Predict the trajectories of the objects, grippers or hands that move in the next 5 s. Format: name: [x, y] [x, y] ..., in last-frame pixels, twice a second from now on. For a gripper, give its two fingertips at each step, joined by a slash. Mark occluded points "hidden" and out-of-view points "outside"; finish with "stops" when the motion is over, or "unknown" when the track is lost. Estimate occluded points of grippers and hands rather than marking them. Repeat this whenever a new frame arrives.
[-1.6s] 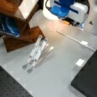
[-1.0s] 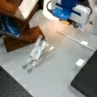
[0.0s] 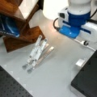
gripper: [70, 37]/[84, 44] [72, 44]/[85, 51] [74, 49]/[87, 53] [73, 52]/[85, 55] [74, 54]/[85, 55] [75, 59]/[85, 58] [75, 58]/[84, 56] [77, 61]/[86, 59] [79, 64]/[88, 62] [78, 64]/[87, 62] [79, 64]/[85, 63]

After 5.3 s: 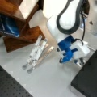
black box lid with white handle: [89, 78] [89, 78] [89, 78] [90, 77] [92, 76] hidden hidden hidden hidden hidden hidden
gripper: [81, 66]/[83, 65] [82, 66]/[83, 66] [82, 65]/[83, 65] [85, 62]/[86, 62] [90, 60]/[91, 60] outside outside outside outside outside outside

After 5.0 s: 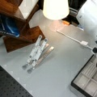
gripper: outside outside outside outside outside outside outside [91, 37]/outside [85, 33]/outside [83, 30]/outside [80, 30]/[95, 36]

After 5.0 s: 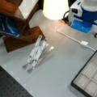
gripper: [80, 30]/[95, 36] [81, 26]/[95, 32] [82, 23]/[95, 29] [85, 19]/outside [90, 19]/outside [93, 20]/outside [95, 22]/outside [95, 23]/[95, 23] [95, 25]/[95, 25] [95, 30]/[95, 30] [94, 34]/[94, 34]

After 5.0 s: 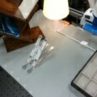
gripper: [94, 34]/[94, 34] [93, 37]/[93, 37] [91, 39]/[91, 39] [90, 41]/[90, 41] [89, 43]/[89, 43] [88, 45]/[88, 45] [88, 45]/[88, 45] [87, 41]/[87, 41] [87, 38]/[87, 38] [88, 32]/[88, 32] [85, 27]/[91, 30]

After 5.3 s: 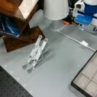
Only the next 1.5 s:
gripper: [82, 26]/[93, 30] [76, 27]/[89, 33] [67, 28]/[81, 34] [61, 32]/[74, 38]

